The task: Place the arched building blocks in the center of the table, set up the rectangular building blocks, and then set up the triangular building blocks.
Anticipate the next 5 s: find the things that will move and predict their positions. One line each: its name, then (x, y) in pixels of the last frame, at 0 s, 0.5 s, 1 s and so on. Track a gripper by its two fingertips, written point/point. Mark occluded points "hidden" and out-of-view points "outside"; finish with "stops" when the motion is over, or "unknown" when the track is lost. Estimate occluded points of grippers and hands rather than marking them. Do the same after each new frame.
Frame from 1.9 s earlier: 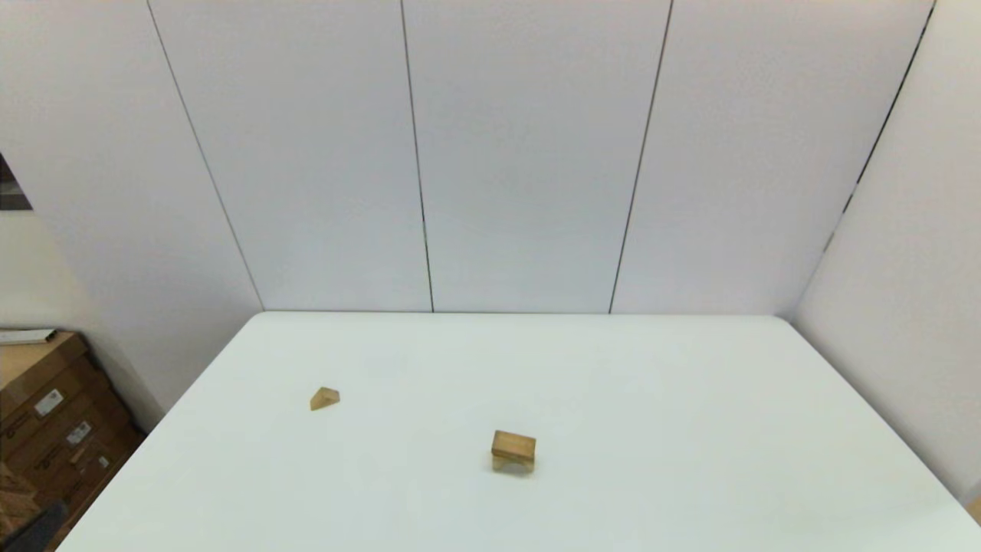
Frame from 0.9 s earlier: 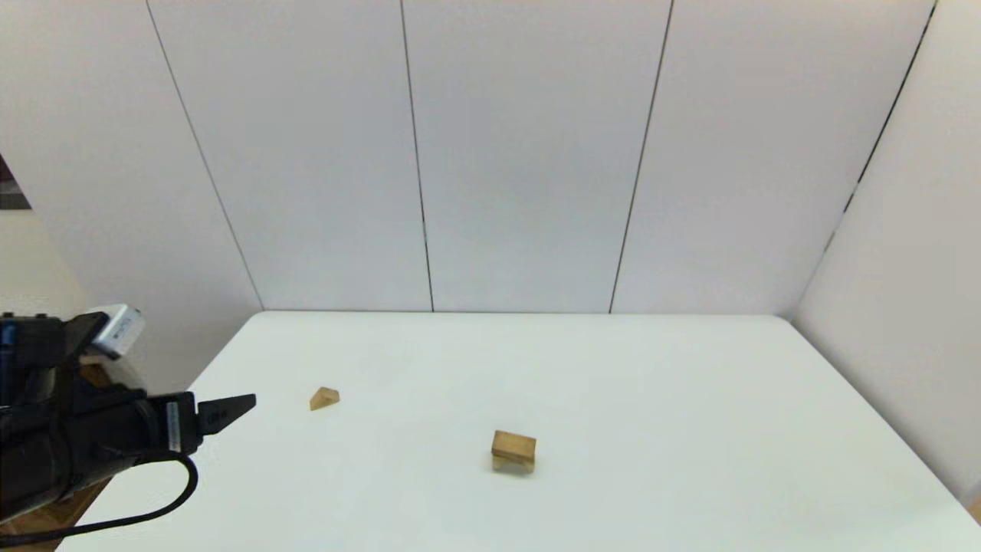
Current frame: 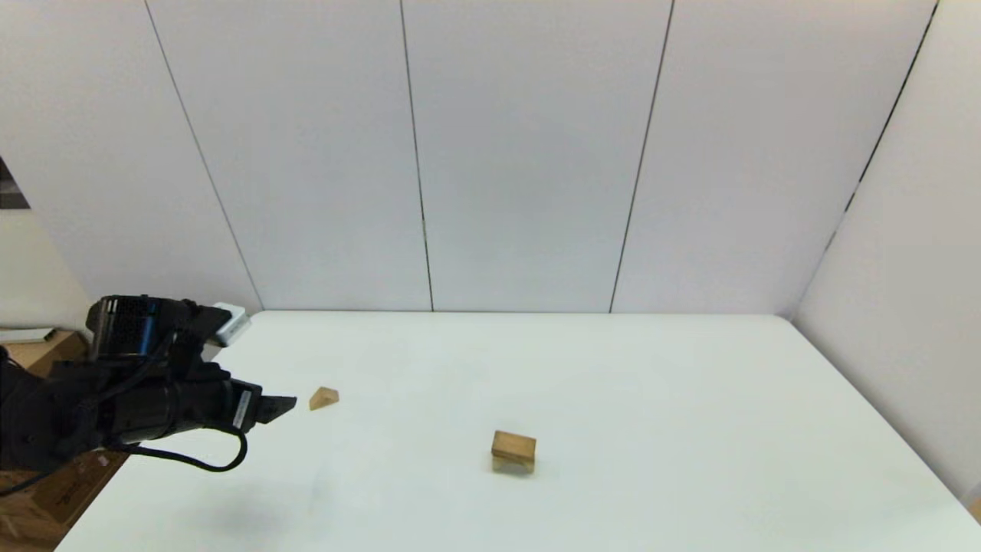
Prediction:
robot's left gripper: (230, 388)/(290, 403) (247, 390)/(292, 423) (251, 386)/(287, 426) (264, 394)/(294, 434) (278, 385)/(303, 426) (296, 381)/(319, 422) (303, 383)/(326, 422) (306, 386)/(328, 424) (309, 382)/(331, 418) stops

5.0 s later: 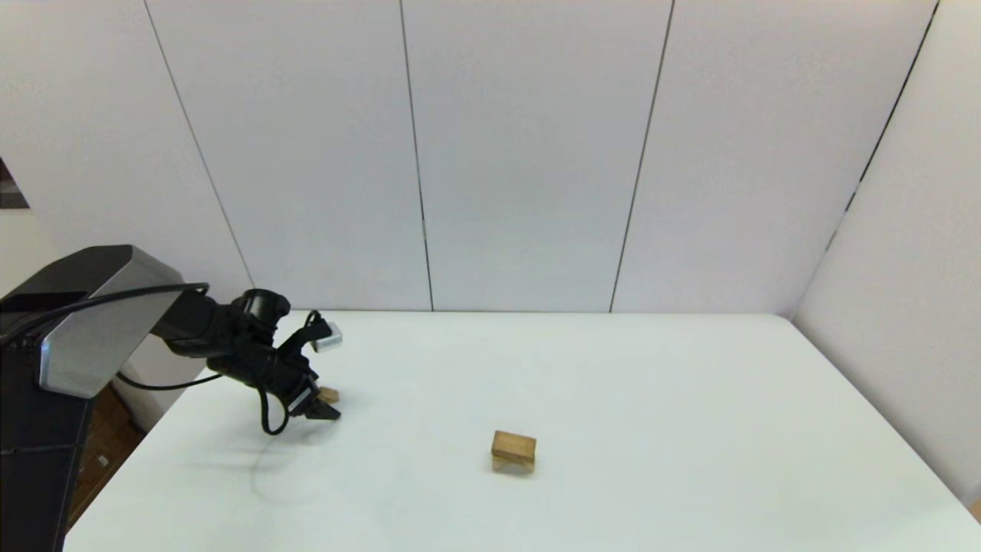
triangular wooden block: (325, 399) (325, 399) (325, 399) (325, 399) (325, 399) (325, 399) (324, 398) (324, 390) (385, 363) (450, 368) (494, 400)
robot's left gripper: (315, 383)/(336, 418) (315, 382)/(336, 416) (316, 380)/(337, 414) (312, 381)/(333, 414) (311, 380)/(332, 413) (310, 382)/(332, 414) (314, 388)/(327, 408) (320, 391)/(324, 398) (364, 355)/(368, 362) (455, 366)/(459, 376) (486, 395)/(489, 407)

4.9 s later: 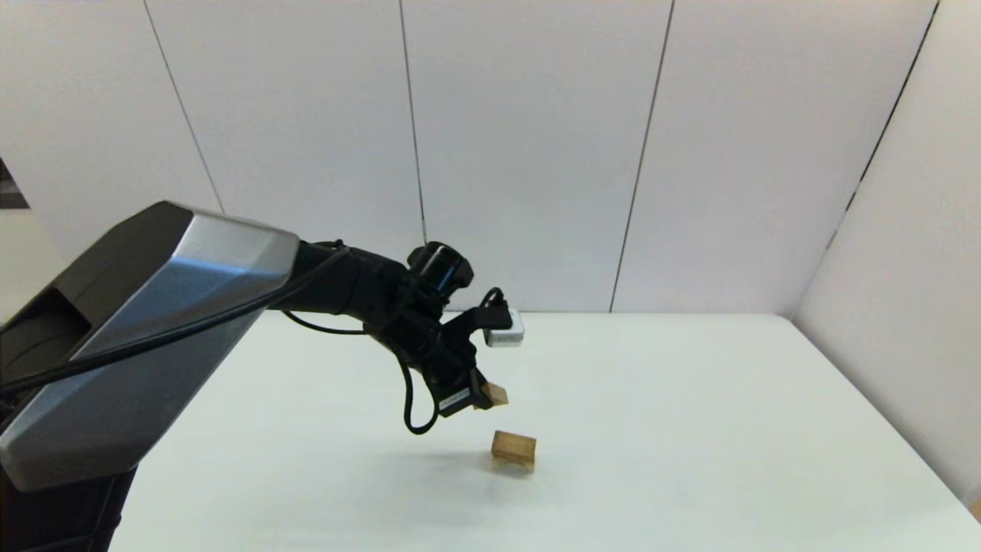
triangular wooden block: (490, 396) (515, 431) stops
robot's left gripper: (482, 391)/(485, 403) (509, 426)/(512, 438) (514, 440)/(516, 452) (508, 438)/(510, 450) (508, 433)/(510, 445) (507, 433)/(510, 445) (508, 434)/(510, 446) (508, 433)/(510, 445) (506, 424)/(512, 457) (498, 366)/(512, 414) (370, 207)/(406, 265)

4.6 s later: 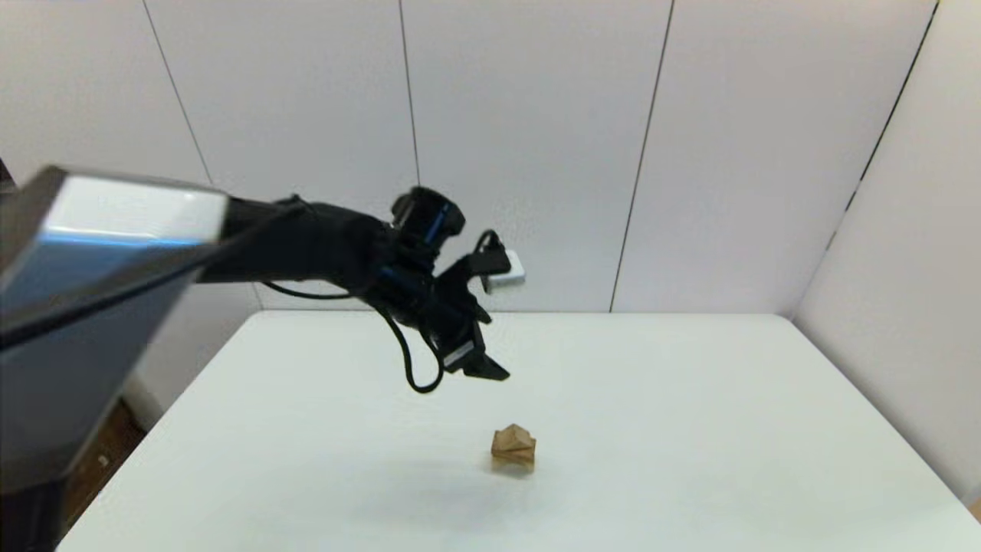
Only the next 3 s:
robot's left gripper: (489, 337)/(505, 387) (312, 176)/(354, 239) outside outside outside outside outside

